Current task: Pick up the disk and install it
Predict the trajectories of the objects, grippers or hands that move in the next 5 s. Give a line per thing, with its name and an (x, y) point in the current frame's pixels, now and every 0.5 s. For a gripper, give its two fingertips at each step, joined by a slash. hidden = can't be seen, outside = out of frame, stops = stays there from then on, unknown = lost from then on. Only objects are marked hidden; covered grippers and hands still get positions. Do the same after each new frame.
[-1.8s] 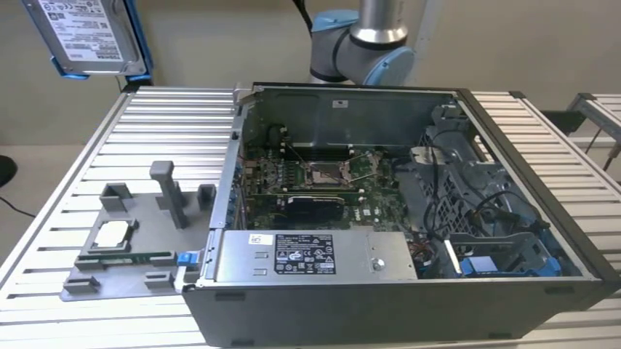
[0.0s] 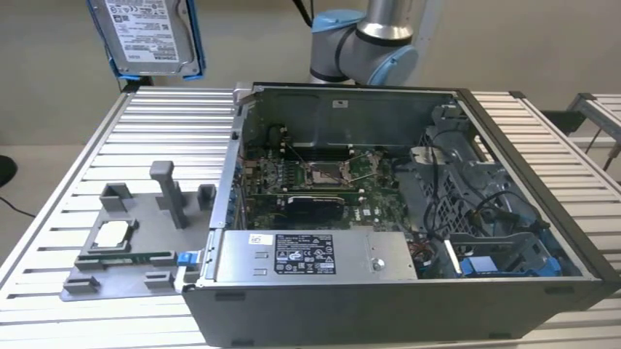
hard disk in blue caddy: (145, 11) (165, 11) (186, 11) (206, 11) (226, 11) (245, 12) (262, 13) (278, 16) (292, 20) (300, 25) (308, 31)

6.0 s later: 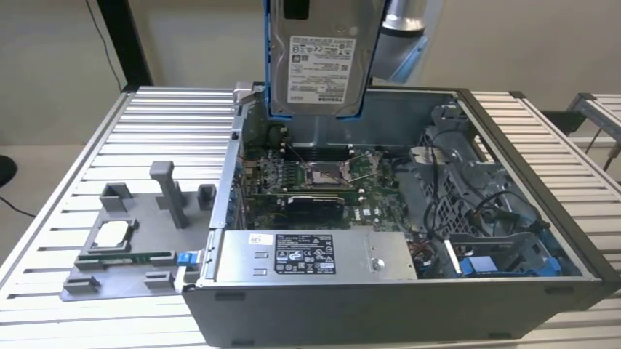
hard disk in blue caddy: (324, 42) (333, 51) (341, 60) (353, 68) (375, 75) (398, 82) (429, 89) (458, 96) (486, 105) (513, 114) (533, 122)
black robot gripper: (296, 17)/(297, 7) (304, 26)/(305, 15) (313, 35)/(313, 23) (324, 44)/(324, 30) (350, 51)/(348, 37) (377, 58)/(374, 43) (414, 66)/(409, 52) (443, 74)/(437, 59) (474, 82)/(467, 67) (510, 92)/(502, 78) (537, 100)/(527, 85)

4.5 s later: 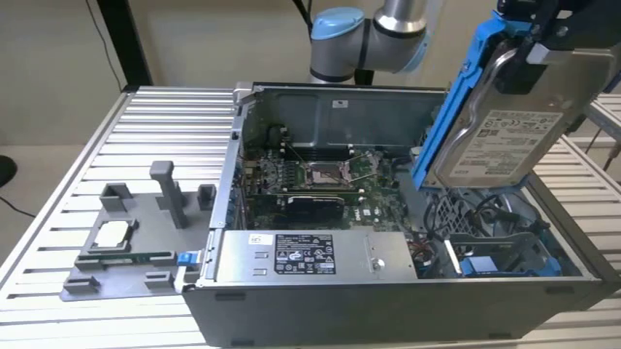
hard disk in blue caddy: (513, 114) (533, 122) (549, 127) (560, 130) (560, 134) (560, 141) (559, 149) (557, 158) (554, 166) (549, 176) (546, 184)
black robot gripper: (510, 92)/(502, 78) (537, 100)/(527, 85) (558, 106)/(548, 92) (572, 111)/(561, 96) (571, 115)/(560, 101) (570, 123)/(559, 108) (569, 132)/(558, 117) (567, 142)/(556, 128) (563, 152)/(552, 137) (559, 164)/(549, 149) (555, 174)/(546, 159)

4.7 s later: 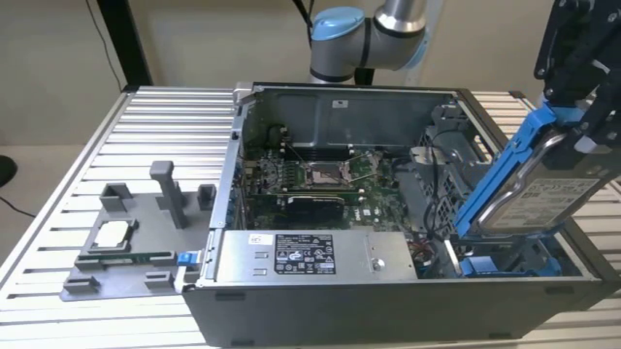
hard disk in blue caddy: (547, 180) (545, 187) (542, 194) (540, 200) (538, 204) (537, 207) (536, 206) (534, 207) (532, 210) (528, 215) (525, 221)
black robot gripper: (557, 169)/(547, 154) (554, 177)/(545, 163) (552, 186)/(542, 171) (550, 193)/(540, 178) (548, 198)/(538, 183) (547, 201)/(537, 187) (545, 199)/(535, 185) (542, 200)/(533, 186) (540, 202)/(530, 188) (538, 206)/(528, 191) (535, 209)/(526, 195)

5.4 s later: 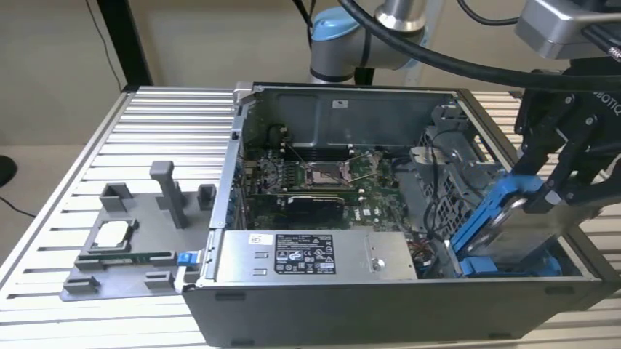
hard disk in blue caddy: (522, 225) (514, 238) (505, 251) (497, 264) (492, 271) stops
black robot gripper: (534, 212)/(525, 198) (532, 214)/(521, 193) (531, 215)/(516, 188) (530, 216)/(512, 182) (529, 217)/(509, 179) (529, 217)/(509, 179) (528, 217)/(509, 179) (526, 216)/(508, 178) (522, 214)/(506, 177) (519, 214)/(504, 178) (518, 218)/(504, 183)

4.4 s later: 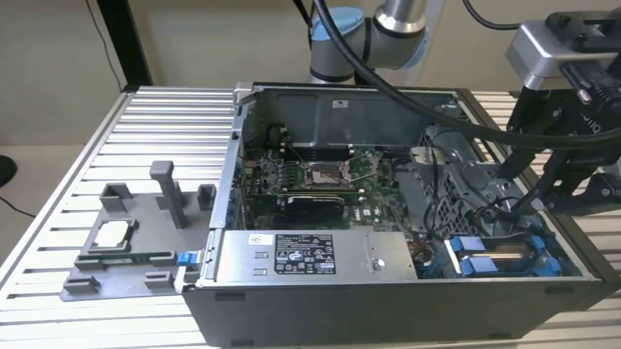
black robot gripper: (519, 213)/(505, 176) (518, 217)/(504, 182) (516, 221)/(504, 187) (513, 226)/(505, 193) (511, 228)/(504, 195) (509, 229)/(503, 196) (507, 229)/(501, 197) (504, 229)/(499, 199) (501, 228)/(496, 202) (498, 228)/(493, 204) (495, 227)/(490, 207)

